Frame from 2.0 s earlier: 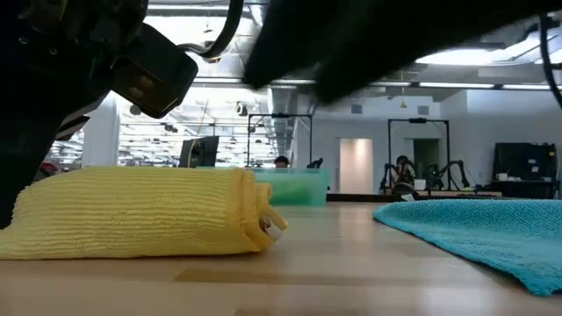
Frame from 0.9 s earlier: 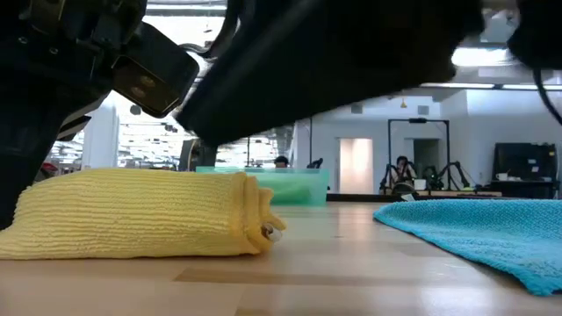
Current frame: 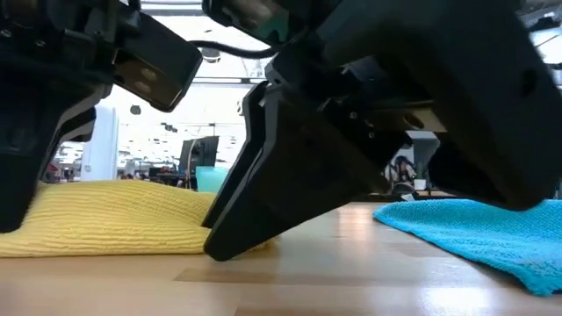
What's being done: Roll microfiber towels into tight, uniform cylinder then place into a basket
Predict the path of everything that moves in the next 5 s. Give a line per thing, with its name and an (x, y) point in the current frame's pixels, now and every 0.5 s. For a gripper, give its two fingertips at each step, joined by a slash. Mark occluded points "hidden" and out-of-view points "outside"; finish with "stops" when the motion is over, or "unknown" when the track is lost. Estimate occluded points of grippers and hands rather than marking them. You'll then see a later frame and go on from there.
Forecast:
yellow microfiber towel: (123, 219) (118, 216) (110, 212) (110, 212) (111, 211) (119, 209) (133, 213) (148, 218) (153, 222) (119, 228) (96, 231)
robot's left gripper: outside outside outside outside outside (75, 182)/(19, 201) (103, 198)/(63, 215) (82, 248)/(35, 276) (77, 255)/(52, 270) outside outside
robot's right gripper: (221, 260)/(217, 238) (224, 255)/(223, 251) (217, 253)/(217, 252) (218, 254)/(218, 253) (218, 254)/(218, 254) (221, 260)/(221, 259) (224, 271)/(224, 267) (227, 265)/(226, 261) (251, 236)/(247, 232) (303, 257)/(294, 250) (319, 131)/(311, 127)

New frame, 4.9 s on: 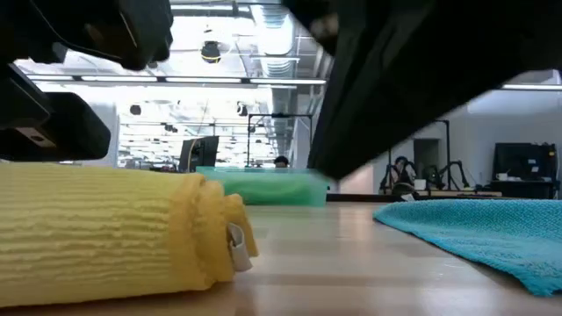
yellow microfiber towel: (92, 233) (109, 224) (123, 218) (121, 224) (126, 217) (152, 179) (178, 140) (226, 106) (248, 124) (260, 149) (268, 171)
robot's left gripper: outside outside outside outside outside (22, 213)/(21, 212) (135, 125)/(134, 125) (200, 97)/(200, 97) (226, 115)/(225, 115) (236, 154)/(236, 154) (242, 160)/(241, 160)
robot's right gripper: (334, 164)/(323, 160) (248, 86)/(239, 82) (251, 155)/(217, 139) (215, 267)/(194, 208) (193, 241)/(193, 227) (209, 221)/(209, 218) (226, 132)/(226, 131) (250, 96)/(250, 95) (266, 119)/(266, 118) (278, 146)/(278, 146) (289, 167)/(289, 167)

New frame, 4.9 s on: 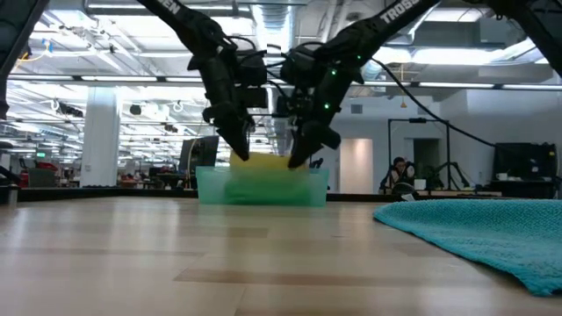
yellow microfiber towel: (268, 169) (267, 177) (267, 180) (265, 181) (263, 178) stops
robot's left gripper: (242, 158)/(242, 158) (236, 173)/(236, 173) (237, 176)/(237, 176) (236, 177)/(233, 177) (236, 174)/(232, 176) (240, 158)/(236, 159) (232, 127)/(228, 124) (248, 116)/(240, 111) (246, 126)/(235, 123) (239, 118)/(228, 115) (230, 124)/(220, 117)
robot's right gripper: (290, 167)/(290, 166) (291, 171)/(290, 171) (293, 179)/(292, 177) (298, 179)/(294, 174) (305, 174)/(302, 171) (304, 153)/(301, 151) (331, 125)/(329, 126) (363, 118)/(361, 120) (384, 123)/(384, 127) (358, 119)/(363, 123) (384, 200)/(390, 200)

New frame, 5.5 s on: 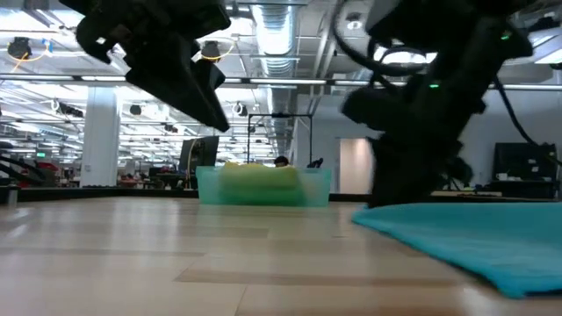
blue microfiber towel: (501, 238) (391, 247) (356, 252) (349, 255) (372, 256) (400, 256) (400, 256) (400, 256) (391, 253) (376, 247) (362, 244)
robot's left gripper: (228, 126)/(216, 121) (188, 154)/(168, 152) (192, 150)/(172, 148) (205, 140)/(185, 138) (210, 140)/(192, 139) (245, 108)/(228, 107) (282, 117)/(267, 118) (285, 172)/(272, 173) (285, 183)/(275, 183) (281, 216)/(277, 219) (270, 217)/(270, 220)
robot's right gripper: (375, 226)/(386, 228) (261, 215)/(277, 222) (247, 170)/(262, 175) (430, 188)/(434, 183) outside outside (451, 67)/(453, 63) (398, 1)/(407, 3) outside outside outside

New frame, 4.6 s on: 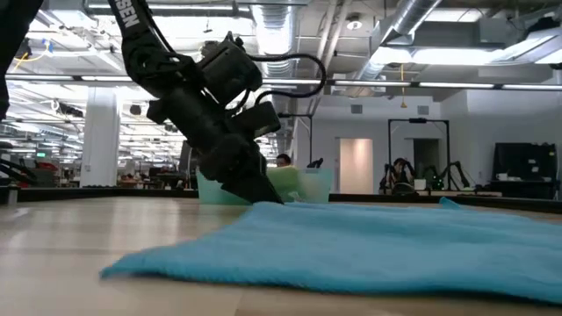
blue microfiber towel: (373, 246) (359, 244) (344, 241) stops
robot's left gripper: (275, 219)/(273, 223) (266, 213)/(265, 215) (239, 193)/(233, 196) (238, 192)/(230, 195) (229, 165)/(211, 163) (171, 111)/(121, 101) (168, 40)/(98, 4) (163, 36)/outside (183, 60)/(127, 28) (182, 59)/(106, 25) (201, 124)/(111, 123)
robot's right gripper: outside outside outside outside (417, 17)/(422, 20) (526, 1)/(517, 9) outside outside outside outside outside

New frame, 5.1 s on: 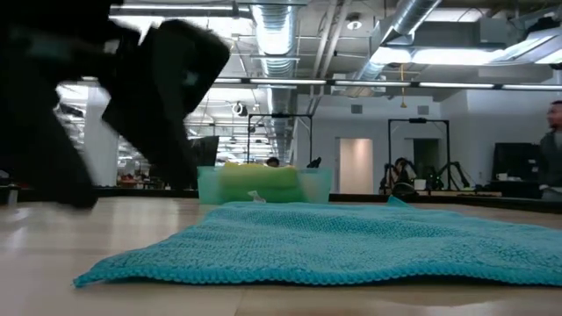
blue microfiber towel: (344, 241) (344, 241) (345, 241) (353, 242) (358, 243) (358, 243) (353, 229) (332, 171) (325, 169) (318, 167) (323, 188)
robot's left gripper: (196, 167)/(102, 184) (189, 206)/(113, 228) (207, 265)/(152, 307) (176, 293)/(169, 299) (161, 303)/(159, 304) (153, 309)/(151, 310) (135, 276)/(132, 278) (57, 56)/(56, 56) outside (166, 48)/(166, 48) (196, 113)/(196, 113)
robot's right gripper: outside outside outside outside outside outside outside outside outside (453, 46)/(452, 46) (463, 151)/(463, 151)

